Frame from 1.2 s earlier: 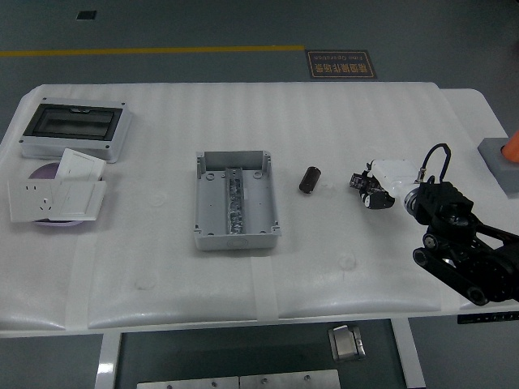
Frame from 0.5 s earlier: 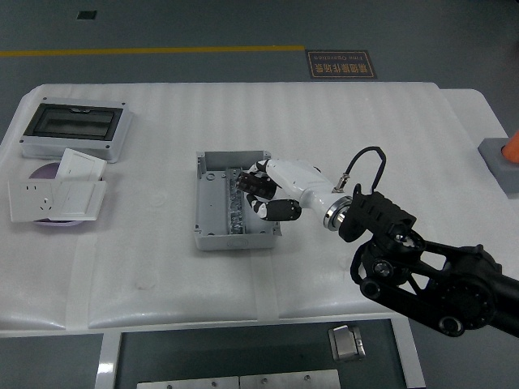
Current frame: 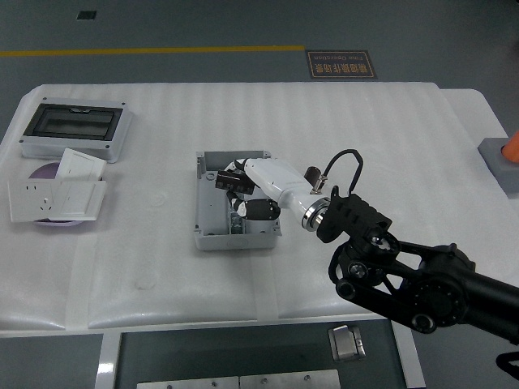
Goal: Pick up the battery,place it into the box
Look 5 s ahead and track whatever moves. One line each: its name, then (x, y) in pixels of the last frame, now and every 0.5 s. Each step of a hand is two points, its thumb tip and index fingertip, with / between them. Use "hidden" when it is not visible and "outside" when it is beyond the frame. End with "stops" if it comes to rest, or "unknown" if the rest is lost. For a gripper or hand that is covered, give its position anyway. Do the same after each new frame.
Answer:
black cylindrical battery: (235, 182) (243, 229) (242, 216) (243, 226) (243, 220) stops
black cylindrical battery: (310, 180) (310, 180) (310, 180) (310, 180) (310, 179) (310, 176) (290, 165) (257, 177) (238, 194) (235, 197) (235, 197)
right robot hand: (229, 193)/(226, 169) (229, 206)/(221, 173) (277, 176)/(289, 122) (294, 195)/(304, 147) (300, 195)/(309, 158) (304, 192)/(310, 162) (286, 181)/(291, 150) (256, 193)/(254, 151) (254, 194)/(258, 140) (324, 167)/(348, 115) (406, 125)/(446, 87)

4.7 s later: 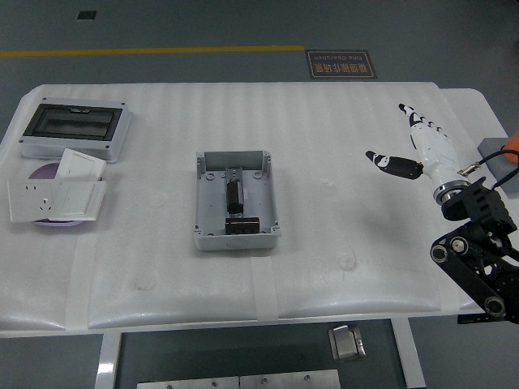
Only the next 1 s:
right robot hand: (366, 153)/(399, 105) (434, 106)/(478, 75) (476, 77)/(515, 54)

